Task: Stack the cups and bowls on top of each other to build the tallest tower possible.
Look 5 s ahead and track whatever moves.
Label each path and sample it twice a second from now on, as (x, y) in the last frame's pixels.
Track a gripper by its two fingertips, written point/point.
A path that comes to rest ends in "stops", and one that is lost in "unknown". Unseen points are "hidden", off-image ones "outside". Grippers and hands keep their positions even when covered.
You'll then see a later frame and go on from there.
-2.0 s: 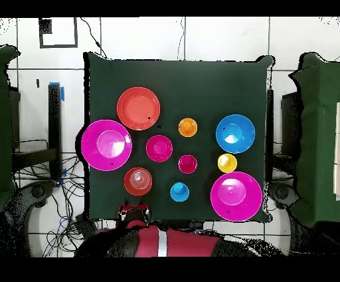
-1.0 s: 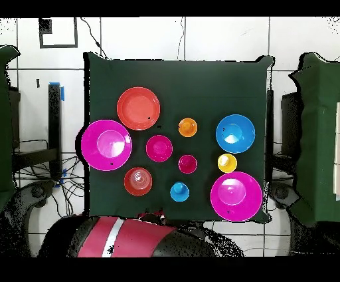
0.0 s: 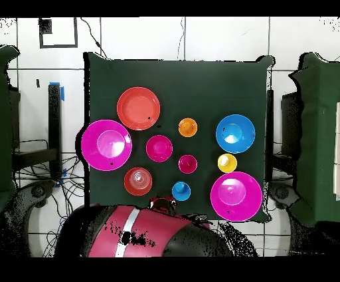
gripper: (160, 193)/(169, 192) (155, 193)/(164, 192) (157, 198)/(167, 198) (168, 205)/(179, 206) (164, 201)/(175, 201) (155, 201)/(166, 200) (159, 203)/(169, 203) (166, 203)/(176, 203) (168, 199)/(179, 199) (170, 198)/(180, 198) (172, 194)/(181, 193)

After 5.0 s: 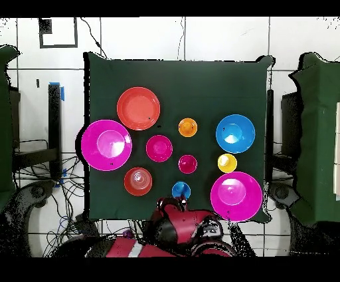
small blue cup: (181, 190) (181, 191) (182, 192) (180, 197) (161, 203) (146, 203) (139, 202) (138, 200) (140, 202) (140, 202) (134, 194)
small red bowl: (138, 181) (138, 181) (138, 181) (138, 181) (138, 181) (138, 181) (138, 183) (138, 187) (139, 193) (139, 193) (137, 187)
gripper: (171, 194)/(181, 193) (171, 193)/(180, 192) (177, 191)/(177, 191) (175, 192)/(175, 192) (153, 200)/(153, 200) (136, 200)/(136, 200) (130, 199)/(130, 199) (130, 196)/(130, 196) (132, 196)/(132, 196) (132, 196)/(132, 196) (125, 189)/(125, 189)

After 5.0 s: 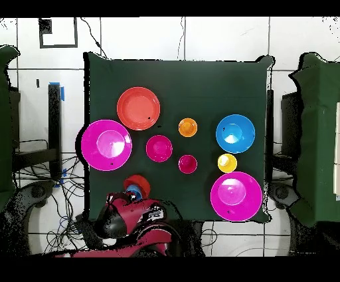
small blue cup: (134, 194) (126, 181) (122, 176) (143, 186) (155, 195) (154, 191) (148, 201) (154, 221) (152, 235) (139, 243) (136, 251)
small red bowl: (137, 187) (133, 188) hidden hidden hidden hidden (138, 205) stops
gripper: (124, 188)/(124, 188) (116, 176)/(116, 176) (115, 172)/(115, 172) (142, 186)/(142, 186) (150, 192)/(150, 192) (143, 183)/(143, 183) (139, 198)/(139, 198) (148, 220)/(149, 220) (147, 228)/(147, 228) (130, 238)/(130, 238) (131, 246)/(131, 246)

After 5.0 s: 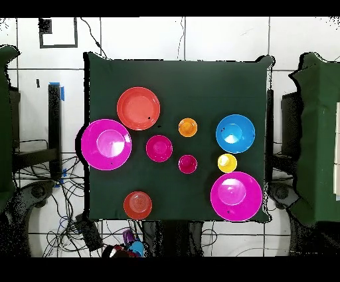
small blue cup: (136, 251) hidden hidden hidden hidden hidden hidden hidden (126, 257) (125, 255) (124, 243)
gripper: (130, 246)/(130, 246) (134, 247)/(134, 247) (134, 246)/(135, 246) (133, 243)/(133, 243) (131, 233)/(131, 233) (130, 229)/(131, 229) (130, 225)/(130, 225) (124, 236)/(124, 236) (119, 259)/(119, 259) (118, 250)/(119, 250) (118, 234)/(118, 234)

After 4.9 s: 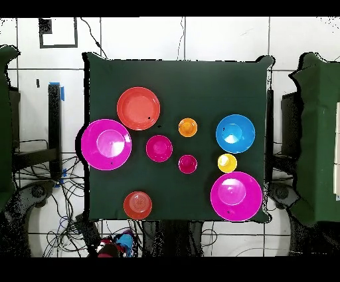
small blue cup: (124, 244) (124, 238) (126, 233) (130, 228) (134, 223) (136, 220) (130, 205) (127, 192) (135, 200) (140, 208) (142, 212)
gripper: (118, 237)/(118, 237) (118, 230)/(118, 230) (119, 225)/(119, 225) (124, 220)/(124, 220) (128, 218)/(128, 218) (130, 213)/(131, 213) (124, 198)/(125, 199) (121, 186)/(121, 186) (130, 193)/(130, 193) (135, 202)/(135, 202) (136, 205)/(137, 205)

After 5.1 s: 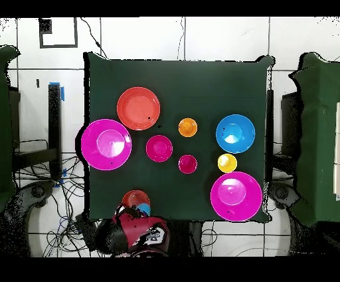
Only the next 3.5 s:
small blue cup: (143, 212) hidden hidden (133, 210) (138, 194) (148, 190) (156, 195) (160, 186)
small red bowl: (136, 204) (141, 213) (140, 216) (146, 211) hidden hidden hidden hidden
gripper: (137, 207)/(137, 207) (137, 213)/(137, 213) (132, 217)/(132, 217) (128, 205)/(128, 205) (129, 184)/(129, 184) (143, 185)/(143, 185) (151, 190)/(151, 191) (149, 186)/(158, 188)

